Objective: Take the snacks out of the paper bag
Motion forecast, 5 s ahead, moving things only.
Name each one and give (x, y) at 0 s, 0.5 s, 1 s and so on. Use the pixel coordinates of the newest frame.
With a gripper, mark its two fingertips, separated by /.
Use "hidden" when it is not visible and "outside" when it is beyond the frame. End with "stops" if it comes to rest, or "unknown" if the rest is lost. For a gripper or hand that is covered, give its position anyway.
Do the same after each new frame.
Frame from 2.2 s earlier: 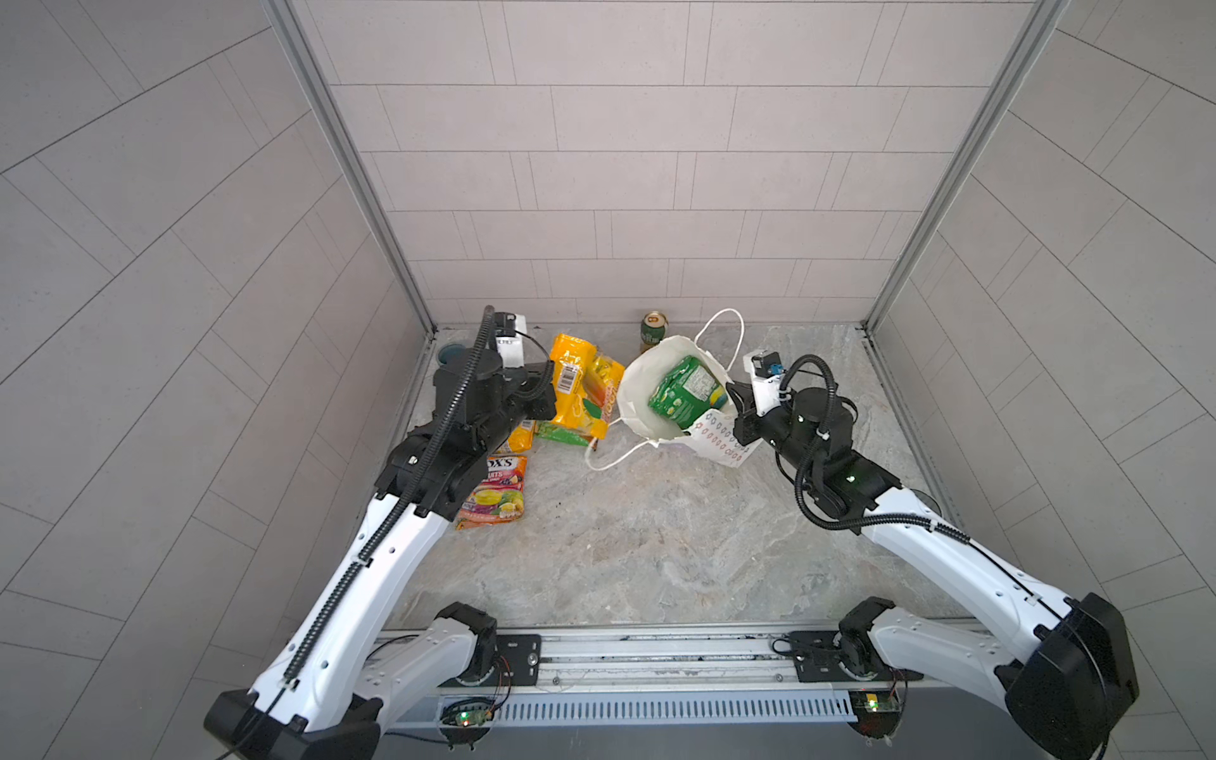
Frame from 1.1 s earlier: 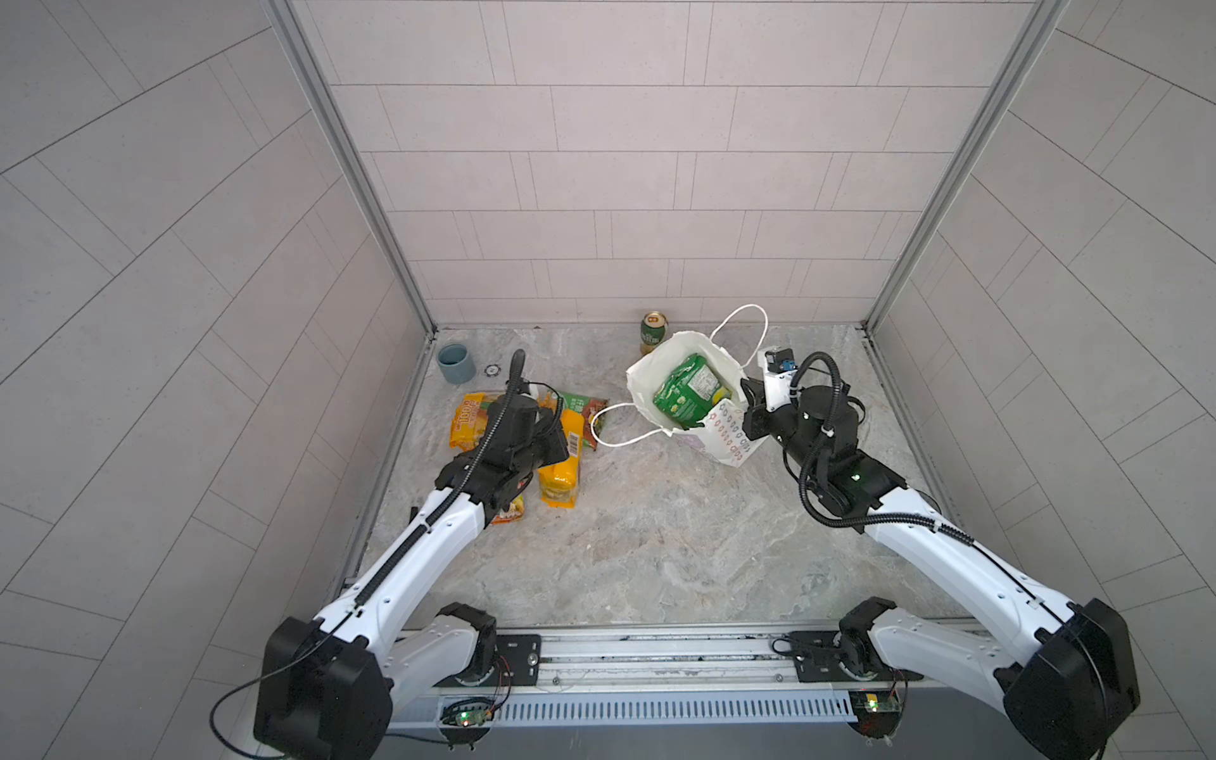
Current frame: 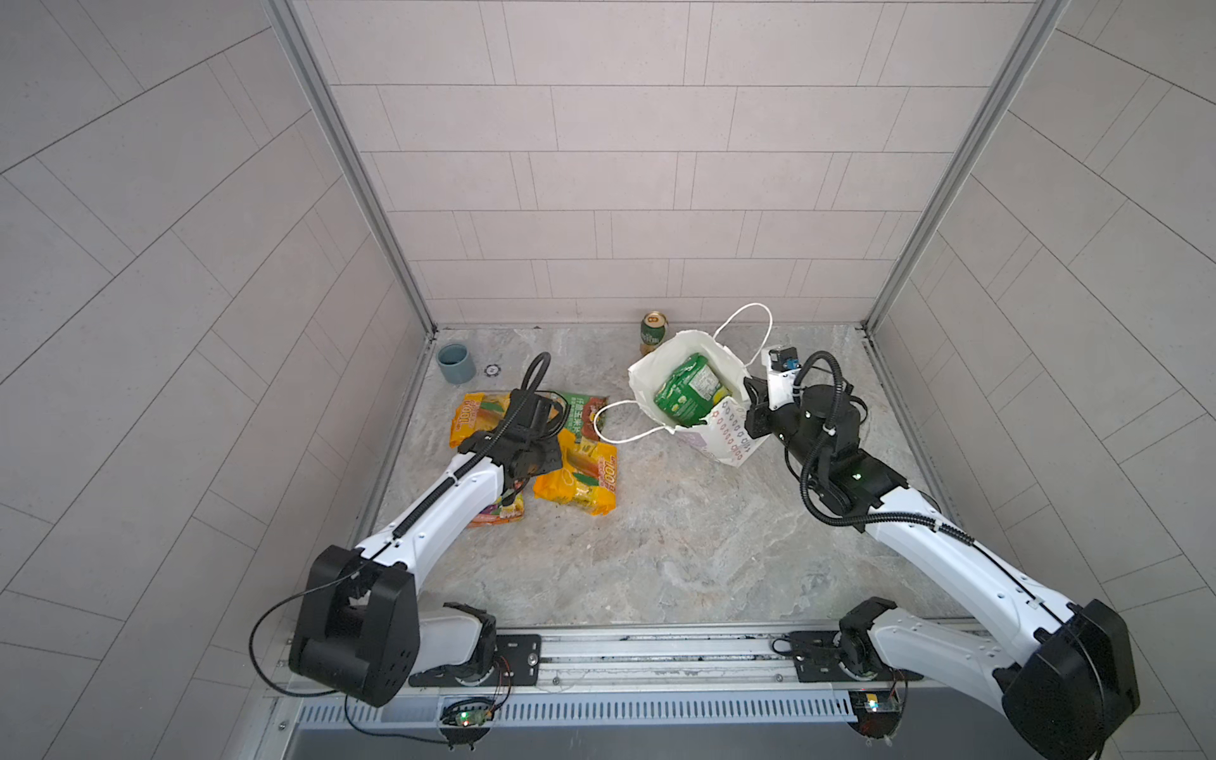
white paper bag: (695, 397) (695, 397) (695, 397) (695, 397) (695, 396) (695, 395) (716, 392) (732, 391) stops
left gripper: (559, 456)/(553, 464) (553, 462)/(545, 467) (555, 456)/(542, 467) (558, 450)/(539, 466) (561, 450)/(540, 468) (565, 453)/(544, 470) (570, 405)/(559, 428) (604, 330)/(601, 356) (620, 321)/(611, 351) stops
right gripper: (745, 378)/(749, 384) (745, 378)/(749, 384) (742, 376)/(746, 382) (740, 375)/(744, 380) (738, 374)/(742, 380) (737, 374)/(741, 380) (751, 364)/(755, 371) (781, 324)/(781, 349) (739, 310)/(747, 335) (737, 315)/(745, 336) (738, 321)/(746, 337)

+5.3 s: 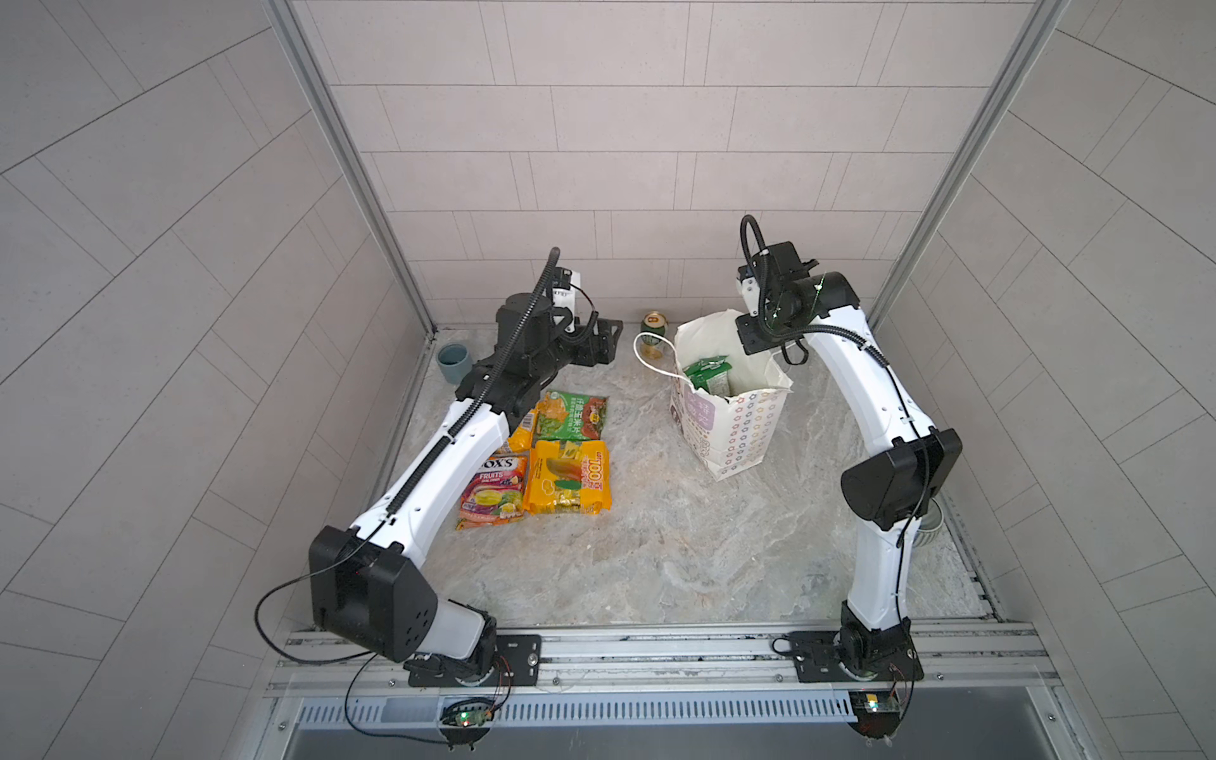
white paper bag: (733, 391) (769, 376) (746, 405) (714, 426) stops
green and white snack packet: (711, 380) (762, 365) hidden (703, 407) stops
green and yellow Fox's candy packet: (722, 397) (779, 378) hidden hidden hidden hidden hidden hidden hidden hidden hidden
left gripper: (621, 327)/(612, 357) (636, 351)/(625, 386) (643, 434)/(630, 466) (669, 446)/(652, 477) (692, 444)/(676, 473) (705, 435)/(692, 464) (713, 423)/(702, 453) (716, 417)/(707, 447) (703, 419)/(696, 450) (703, 419)/(697, 449) (711, 415)/(705, 445)
right gripper: (739, 325)/(747, 338) (752, 302)/(758, 308) (702, 366)/(707, 371) (686, 386)/(690, 391) stops

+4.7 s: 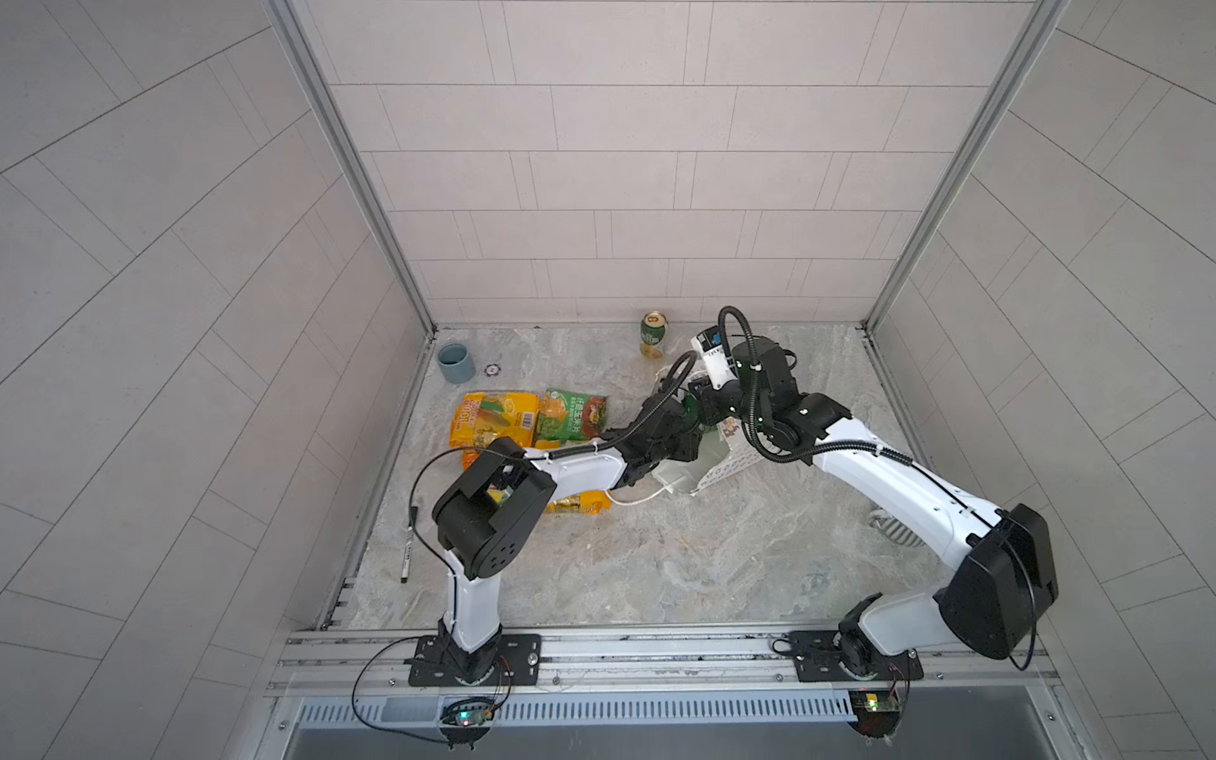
left gripper: (705, 418)/(699, 448) (714, 413)/(709, 442) (722, 408)/(716, 437) (705, 418)/(701, 446) (709, 418)/(705, 447) (721, 410)/(717, 438) (728, 405)/(724, 431) (703, 412)/(699, 439) (716, 403)/(713, 429) (733, 396)/(732, 417) (734, 403)/(734, 413)

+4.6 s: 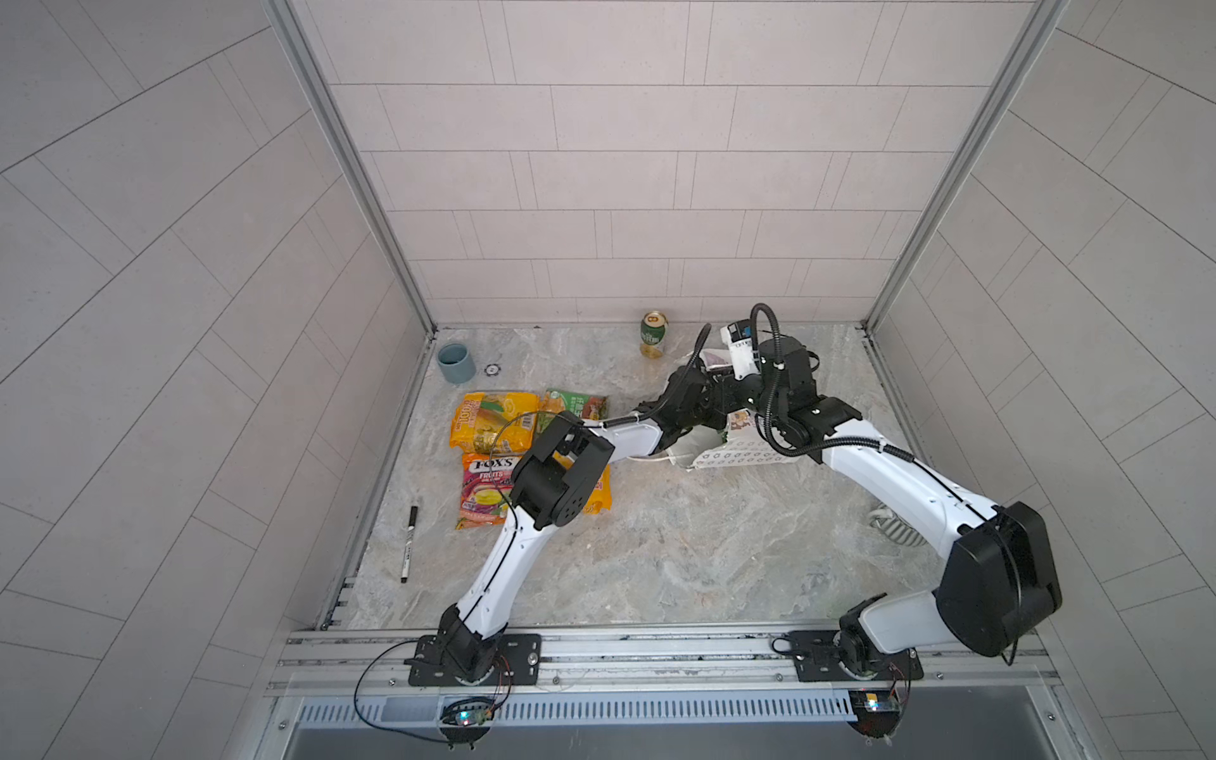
white paper bag: (733, 412) (735, 412) (733, 416) (736, 415) (742, 413) (753, 411) stops
green and white snack packet: hidden hidden (705, 413) (687, 414) (668, 405) (637, 382) (637, 395) (640, 406) (640, 411) stops
green and yellow Fox's candy packet: (732, 424) (732, 424) (727, 428) (729, 425) (736, 422) (752, 422) stops
left gripper: (737, 395)/(735, 414) (733, 405)/(733, 412) (702, 412)/(702, 420) (676, 408)/(674, 415) (658, 396)/(656, 404) (632, 371)/(630, 379) (631, 382)/(629, 390) (627, 392)/(625, 400) (623, 394)/(620, 404) (623, 396)/(618, 408) (625, 378)/(619, 397)
right gripper: (709, 372)/(712, 378) (711, 372)/(714, 378) (713, 373)/(717, 379) (720, 370)/(724, 375) (731, 368)/(735, 374) (750, 367)/(754, 373) stops

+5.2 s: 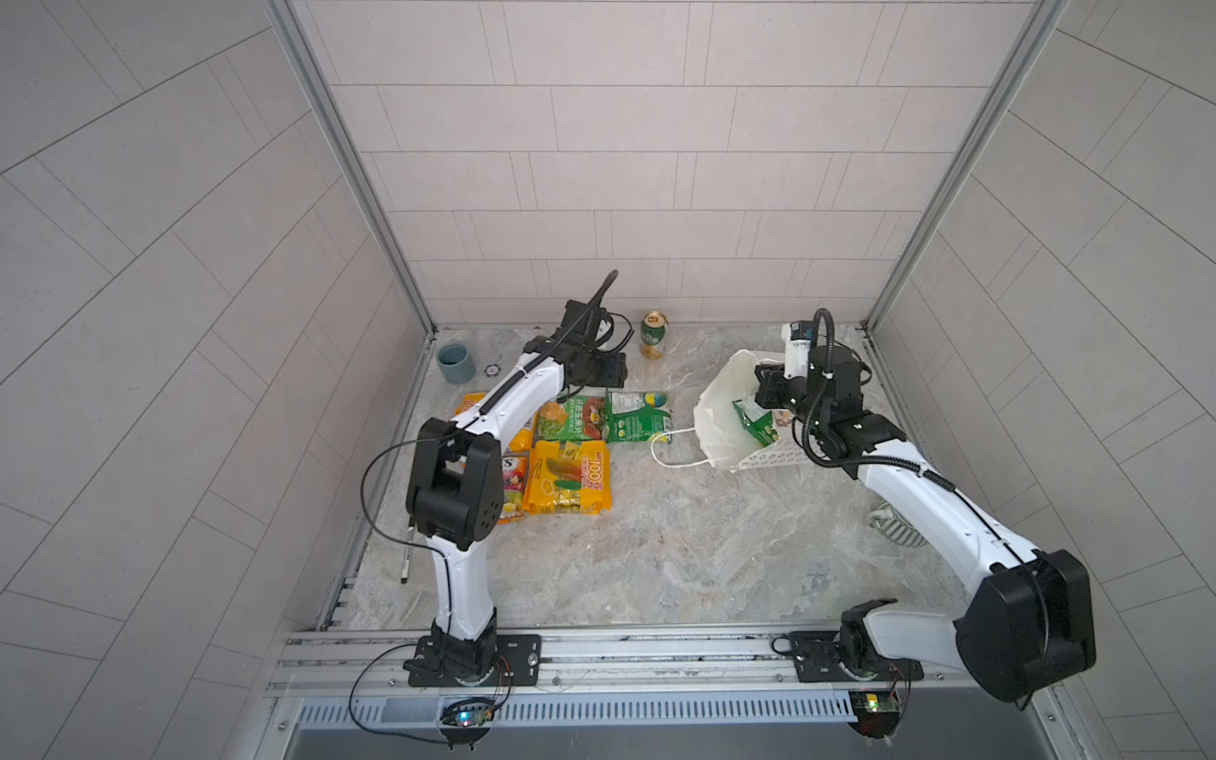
white paper bag: (758, 410) (756, 414) (754, 429) (737, 442) (733, 440) stops
green and yellow Fox's candy packet: (758, 422) (760, 424) (752, 439) (739, 446) (732, 441) (726, 438) (719, 433) (715, 428) (714, 431) (718, 449) (721, 456)
left gripper: (627, 365)/(619, 388) (665, 378)/(656, 405) (679, 416)/(663, 444) (704, 451)/(682, 477) (716, 452)/(694, 471) (721, 443)/(697, 456) (724, 437)/(700, 445) (719, 436)/(704, 441) (714, 438)/(706, 440) (713, 447)/(706, 449) (713, 453)/(705, 455)
right gripper: (756, 367)/(760, 372) (758, 369)/(762, 374) (755, 383)/(759, 389) (731, 403)/(735, 409) (726, 401)/(730, 407) (723, 402)/(727, 408) (720, 403)/(724, 408) (722, 401)/(726, 407) (724, 397)/(728, 403) (725, 391)/(729, 397) (727, 385)/(730, 391)

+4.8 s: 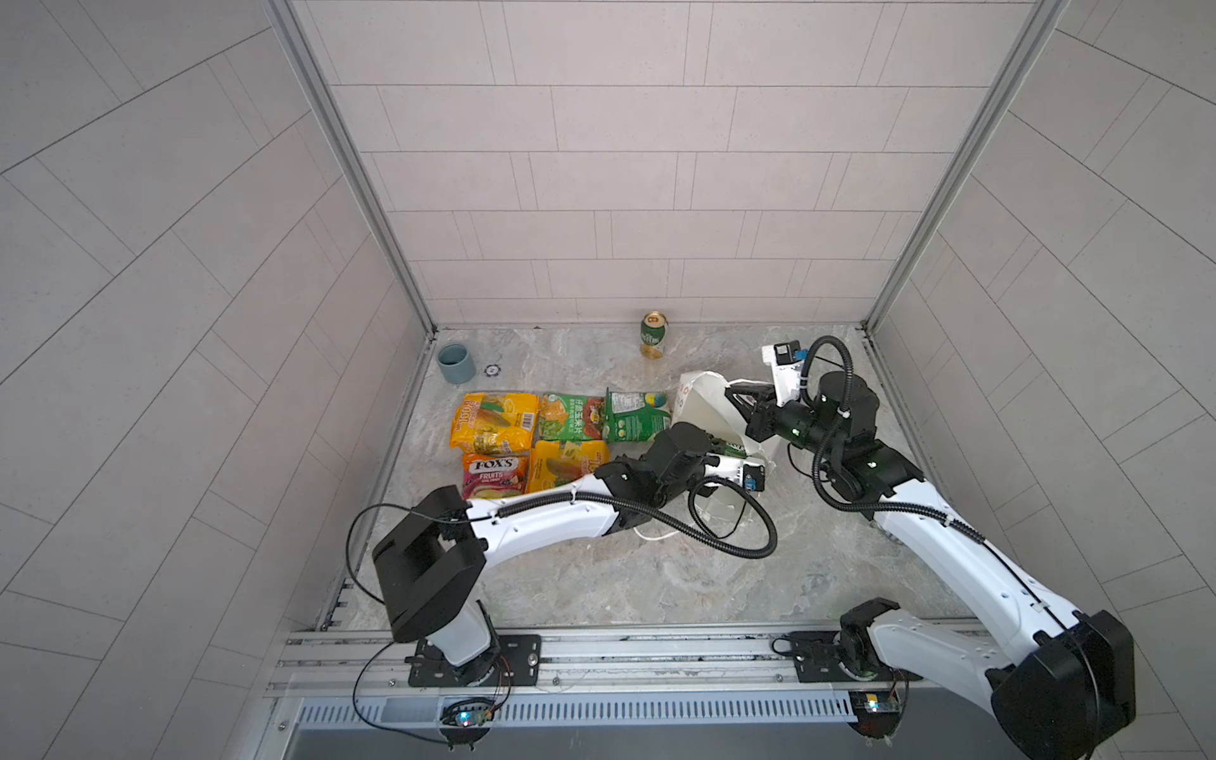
white paper bag: (726, 443) (727, 429) (731, 403) (743, 383) (740, 372) (732, 366) (735, 372) stops
green and yellow Fox's candy packet: (720, 456) (722, 456) (730, 433) (681, 383) (596, 391) (625, 435) (660, 450) (658, 462) (650, 473) (644, 481) (644, 481)
left gripper: (714, 452)/(707, 454) (709, 454)/(702, 456) (702, 431)/(696, 436) (651, 392)/(649, 400) (586, 406)/(584, 413) (611, 437)/(609, 445) (645, 445)/(642, 453) (641, 452)/(635, 461) (631, 457)/(621, 469) (623, 456)/(612, 471) (624, 437)/(612, 456)
right gripper: (724, 388)/(728, 393) (732, 381)/(736, 387) (743, 355)/(747, 361) (768, 334)/(772, 340) (780, 322)/(784, 328) (778, 320)/(782, 326) (782, 324)/(786, 330) (781, 326)/(785, 332) stops

